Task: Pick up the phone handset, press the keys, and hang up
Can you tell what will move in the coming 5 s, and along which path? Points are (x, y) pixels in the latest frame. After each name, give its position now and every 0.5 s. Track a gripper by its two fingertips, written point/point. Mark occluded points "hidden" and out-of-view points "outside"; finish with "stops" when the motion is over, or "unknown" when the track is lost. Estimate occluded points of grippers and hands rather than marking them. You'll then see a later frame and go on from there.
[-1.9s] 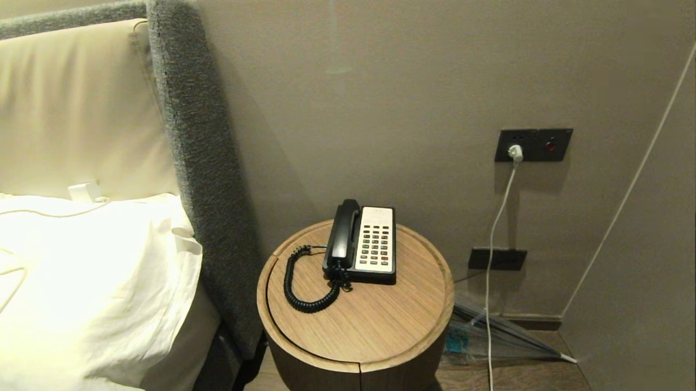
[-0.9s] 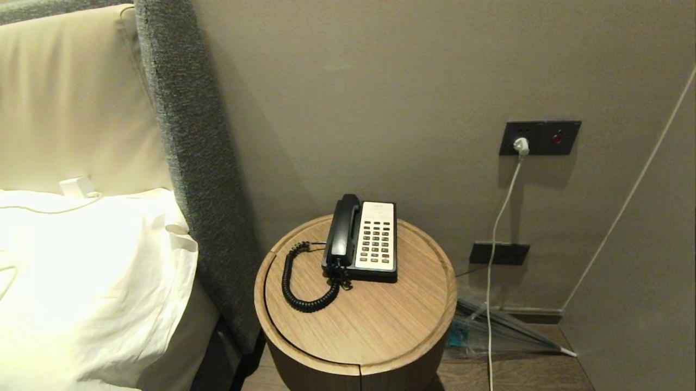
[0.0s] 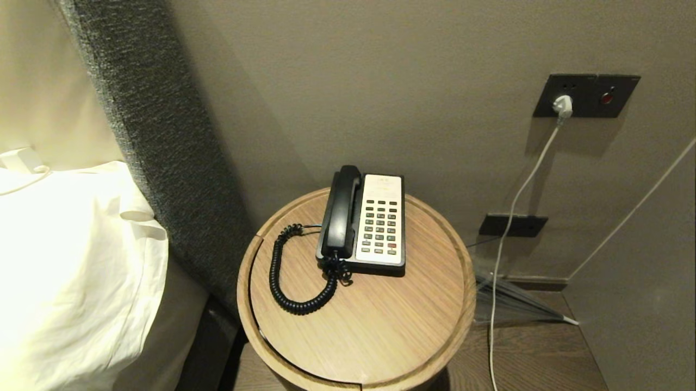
black phone handset: (341, 211) (340, 203) (339, 195) stops
robot's left gripper: outside outside outside outside outside outside (213, 157)/(215, 157) (262, 183)/(307, 201) (295, 188)/(358, 216) (304, 196)/(374, 217) (297, 194)/(367, 216)

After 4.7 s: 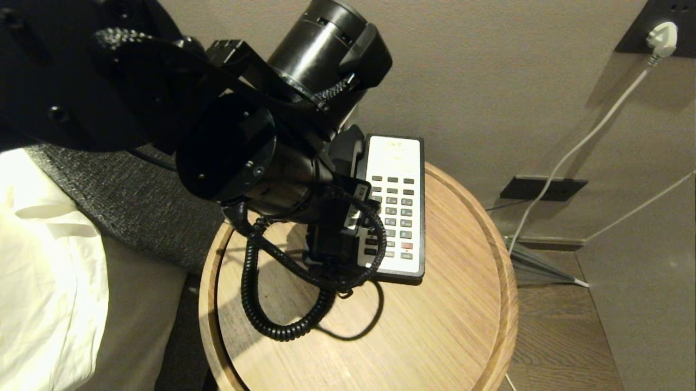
black phone handset: (338, 193) (338, 193) (338, 193) (338, 193) (337, 192) (332, 189) (280, 156) (154, 104) (15, 57) (2, 41) (5, 92)
robot's left gripper: (301, 195)/(371, 216) (296, 194)/(367, 216) (300, 186)/(371, 204) (300, 187)/(370, 204) (315, 187)/(355, 197) (320, 186)/(348, 193) (282, 142)/(315, 145) (133, 60)/(170, 40) outside outside outside

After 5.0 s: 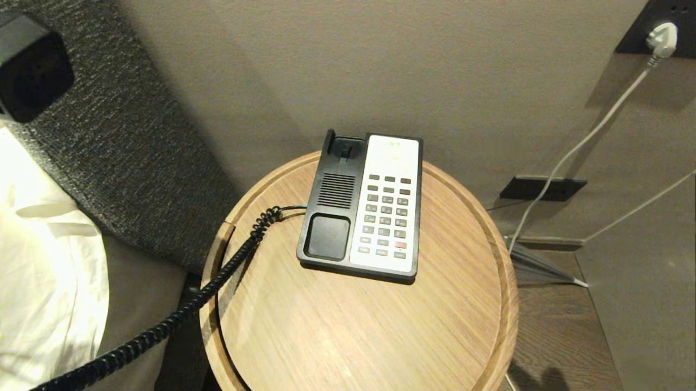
black phone handset: (5, 92) (11, 155) (9, 163) (9, 168) (13, 175) (13, 179) (15, 183) (16, 186) (16, 189) (16, 194) (19, 201)
robot's right gripper: outside (541, 103)/(542, 104) (437, 151)/(438, 151) (425, 193)/(426, 193) (414, 190)/(415, 190) (406, 189)/(407, 190) (404, 196)/(405, 196) (399, 196)/(401, 196) (399, 193)/(400, 193) (402, 189)/(403, 189) (402, 195)/(403, 195)

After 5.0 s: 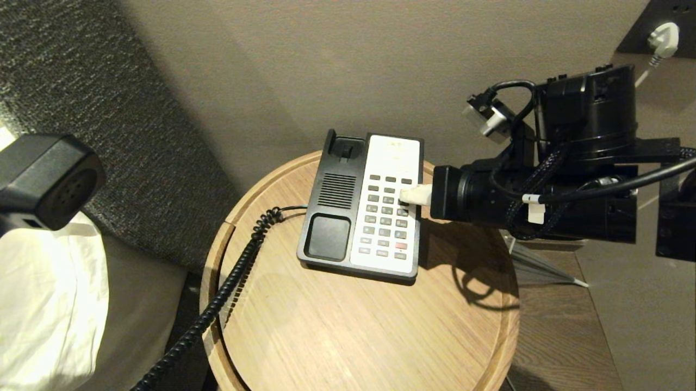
black phone handset: (19, 201) (18, 202) (18, 203) (17, 205) (17, 206) (17, 207) (16, 209) (17, 212) (18, 215) stops
robot's right gripper: (402, 195)/(403, 195) (403, 206)/(404, 206) (403, 206)/(404, 206) (404, 201)/(405, 201) (400, 206)/(401, 206) (398, 209)/(400, 209) (397, 210)/(398, 210) (402, 206)/(403, 206) (405, 230)/(406, 230) (405, 241)/(406, 240) (402, 251)/(403, 251)

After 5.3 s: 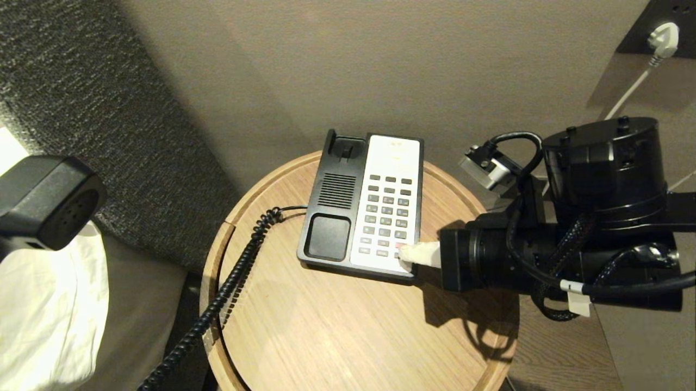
black phone handset: (19, 222) (19, 222) (19, 224) (24, 240) (38, 275) (156, 215) (273, 177) (311, 178) (321, 187) (325, 194) (330, 195)
robot's left gripper: outside outside outside outside outside (151, 208)/(161, 203) (272, 154)/(299, 151) (305, 163)/(334, 162) (305, 172)/(334, 173) (310, 177)/(339, 179) (315, 185)/(343, 187)
robot's right gripper: (402, 252)/(403, 252) (399, 256)/(401, 255) (398, 258)/(399, 257) (401, 250)/(402, 249) (415, 239)/(416, 239) (462, 187)/(463, 187) (500, 165)/(501, 166) (512, 173)/(513, 174) stops

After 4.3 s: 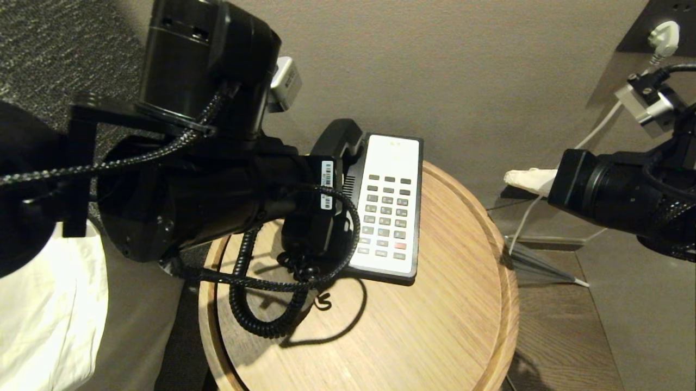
robot's left gripper: (308, 175)/(337, 176) (314, 185)/(343, 187) (315, 190)/(343, 193) (321, 188)/(348, 191) (322, 189)/(350, 192) (314, 187)/(362, 193) (275, 169)/(336, 171) (176, 159)/(178, 159) (8, 166)/(10, 164) outside outside
robot's right gripper: (507, 178)/(508, 178) (507, 176)/(508, 176) (507, 178)/(508, 178) (507, 178)/(508, 179) (506, 183)/(508, 183) (506, 187)/(507, 187) (509, 185)/(510, 185) (488, 181)/(489, 182) (440, 205)/(441, 205) (407, 240)/(408, 240) (401, 254)/(403, 254)

